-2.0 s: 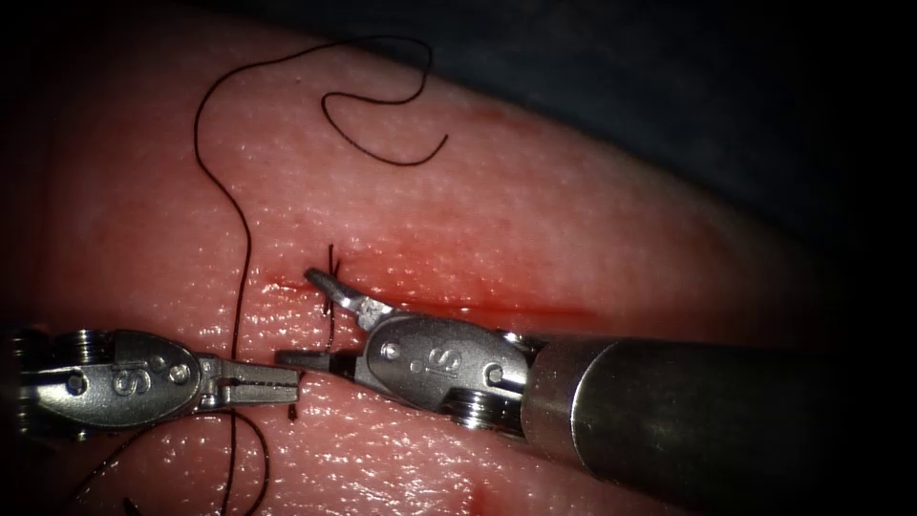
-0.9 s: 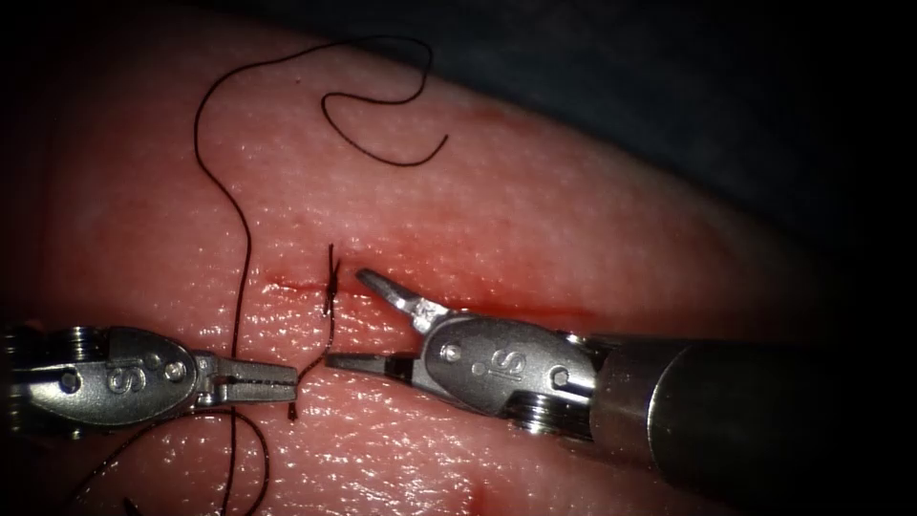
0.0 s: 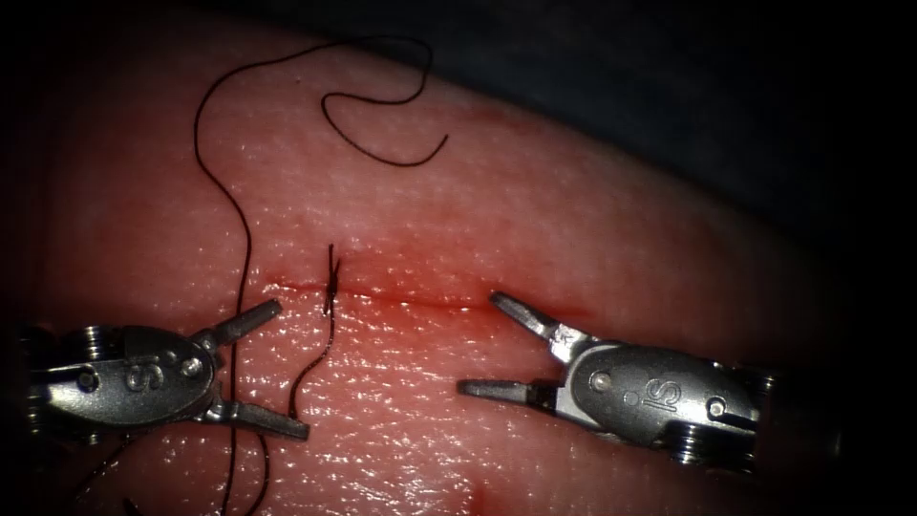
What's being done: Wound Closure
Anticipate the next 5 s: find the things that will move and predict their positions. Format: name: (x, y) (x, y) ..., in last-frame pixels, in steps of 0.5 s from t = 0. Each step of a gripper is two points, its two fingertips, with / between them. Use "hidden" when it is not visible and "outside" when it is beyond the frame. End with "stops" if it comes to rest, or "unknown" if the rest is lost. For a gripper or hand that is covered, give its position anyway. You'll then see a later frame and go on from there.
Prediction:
short black suture piece: (311, 370) (311, 370) (311, 370) (311, 370) (310, 370) (307, 368) (306, 365) (310, 355) (308, 341) (311, 331) (314, 328)
left gripper: (278, 305)/(307, 433) (246, 302)/(309, 454) (269, 323)/(320, 428) (273, 346)/(316, 436) (274, 353)/(314, 432) (284, 371)/(307, 411) (284, 376)/(293, 396) (284, 364)/(289, 377) (287, 348)/(291, 361) (302, 337)/(307, 353) (305, 338)/(309, 354)
right gripper: (493, 297)/(458, 387) (493, 297)/(458, 387) (483, 299)/(449, 390) (475, 303)/(440, 394) (468, 306)/(434, 397) (467, 308)/(431, 398) (451, 311)/(416, 403) (441, 311)/(410, 403) (405, 301)/(388, 391) (364, 278)/(350, 364) (324, 265)/(315, 345)

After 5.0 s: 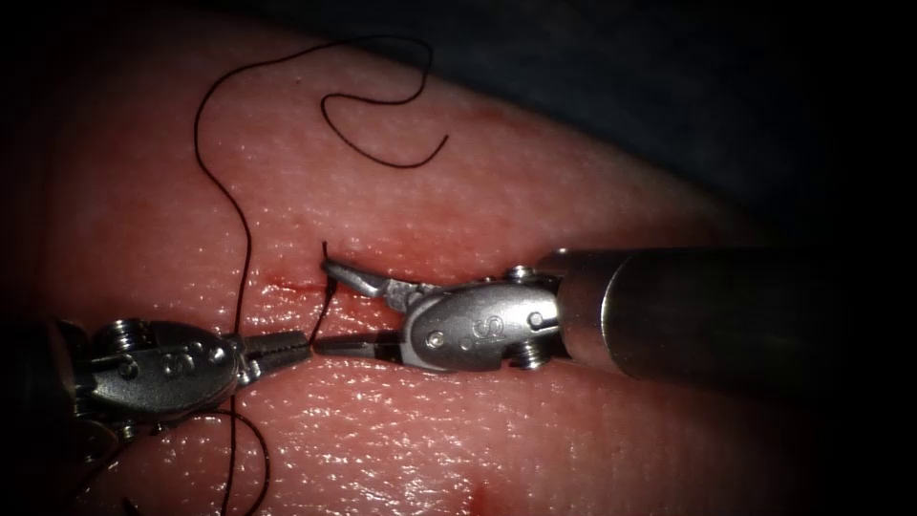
short black suture piece: (314, 328) (317, 327) (320, 327) (321, 329) (314, 326) (273, 295) (210, 253) (176, 254) (167, 261) stops
left gripper: (305, 338)/(309, 354) (311, 341)/(315, 358) (316, 343)/(321, 362) (318, 347)/(324, 365) (307, 339)/(312, 356) (259, 299)/(263, 316) (197, 257)/(201, 272) (159, 254)/(175, 285) (117, 257)/(156, 325) (78, 258)/(124, 351) (66, 259)/(108, 367)
right gripper: (324, 265)/(315, 345) (286, 261)/(277, 339) (254, 258)/(245, 333) (242, 267)/(235, 315) (258, 272)/(252, 314) (332, 260)/(314, 345) (388, 261)/(362, 345) (392, 262)/(364, 346) stops

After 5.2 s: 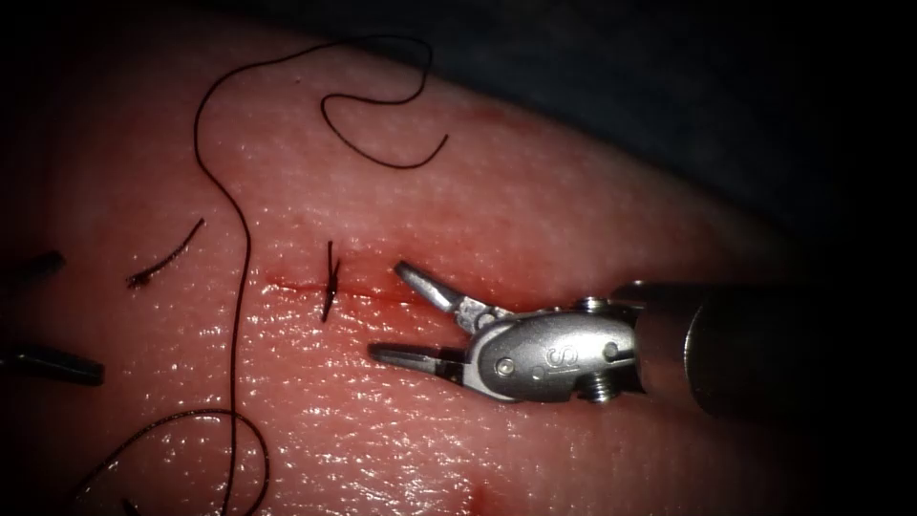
long black suture thread: (255, 261) (255, 261) (255, 261) (255, 261) (256, 261) (262, 263) (281, 259) (312, 265) (338, 269) (367, 283) (401, 304)
left gripper: (62, 259)/(102, 374) (158, 304)/(182, 420) (191, 301)/(248, 430) (208, 315)/(273, 419) (222, 336)/(273, 402) (270, 346)/(275, 359) (314, 269)/(318, 282) outside outside outside (484, 14)/(513, 141)
right gripper: (397, 267)/(368, 350) (426, 267)/(391, 355) (431, 274)/(397, 363) (432, 284)/(398, 373) (431, 290)/(398, 378) (433, 293)/(400, 382) (447, 300)/(414, 389) (492, 316)/(458, 404) (526, 331)/(492, 419) (521, 335)/(486, 422) (514, 337)/(479, 423)

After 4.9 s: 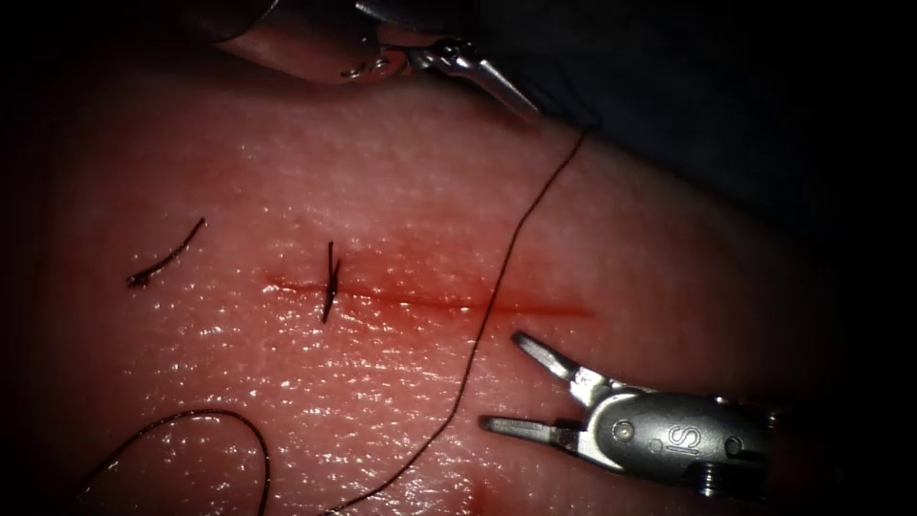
long black suture thread: (401, 304) (401, 307) (401, 307) (401, 307) (402, 307) (407, 304) (419, 280) (435, 228) (451, 187) (465, 193) (467, 205)
left gripper: (513, 0)/(542, 118) (370, 70)/(397, 236) (301, 284)/(308, 440) (308, 364)/(327, 484) (323, 436)/(343, 505) (375, 405)/(379, 421) (418, 312)/(424, 333) outside outside outside outside
right gripper: (516, 337)/(480, 423) (509, 337)/(473, 423) (539, 340)/(504, 426) (552, 342)/(516, 428) (561, 344)/(524, 430) (561, 345)/(524, 431) (561, 349)/(524, 433) (560, 353)/(523, 437) (559, 358)/(522, 441) (557, 360)/(520, 444) (550, 361)/(513, 445)

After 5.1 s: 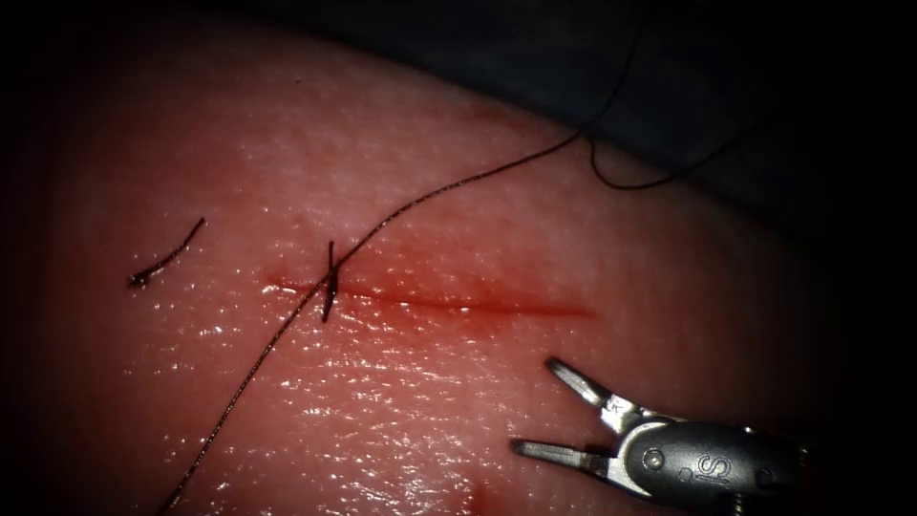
long black suture thread: (467, 208) (456, 239) (437, 265) (428, 262) (438, 257) (474, 264) (483, 290) (491, 308) (498, 314) (504, 312) (519, 305)
left gripper: outside (556, 0)/(570, 135) (451, 66)/(471, 244) (434, 81)/(453, 273) (323, 192)/(334, 395) (218, 332)/(234, 504) (212, 396)/(233, 502) (225, 440)/(233, 480) (301, 414)/(301, 430) (411, 343)/(412, 360) (517, 269)/(518, 286)
right gripper: (549, 361)/(512, 446) (542, 360)/(504, 444) (527, 337)/(487, 421) (494, 316)/(451, 397) (517, 287)/(472, 368) (596, 317)/(548, 398) (622, 386)/(571, 463) (624, 431)/(572, 505) (606, 449)/(557, 514) (576, 454)/(529, 514) (546, 458)/(501, 514)

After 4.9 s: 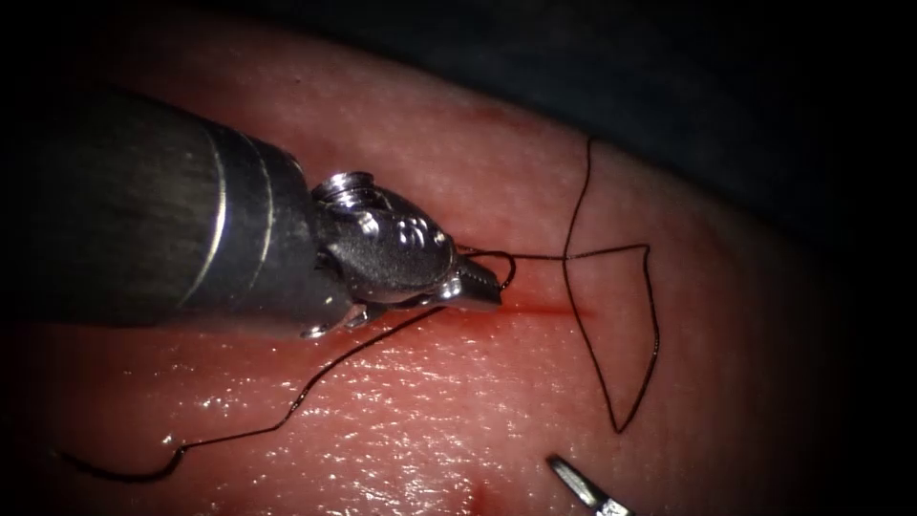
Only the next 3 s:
long black suture thread: (509, 310) (560, 286) (610, 262) (605, 254) (600, 246) (595, 247) (584, 257)
curved suture needle: (120, 469) (256, 436) (391, 404) (400, 373) (409, 342) (413, 330) (413, 334)
left gripper: (499, 287)/(500, 304) (592, 199)/(590, 215) (685, 110)/(681, 126) (655, 64)/(664, 101) (625, 18)/(647, 76) (583, 0)/(608, 116) (499, 13)/(524, 163)
right gripper: (552, 459)/(507, 514) (522, 454)/(479, 514) (491, 449)/(450, 514) (488, 447)/(447, 514) (484, 446)/(444, 514) stops

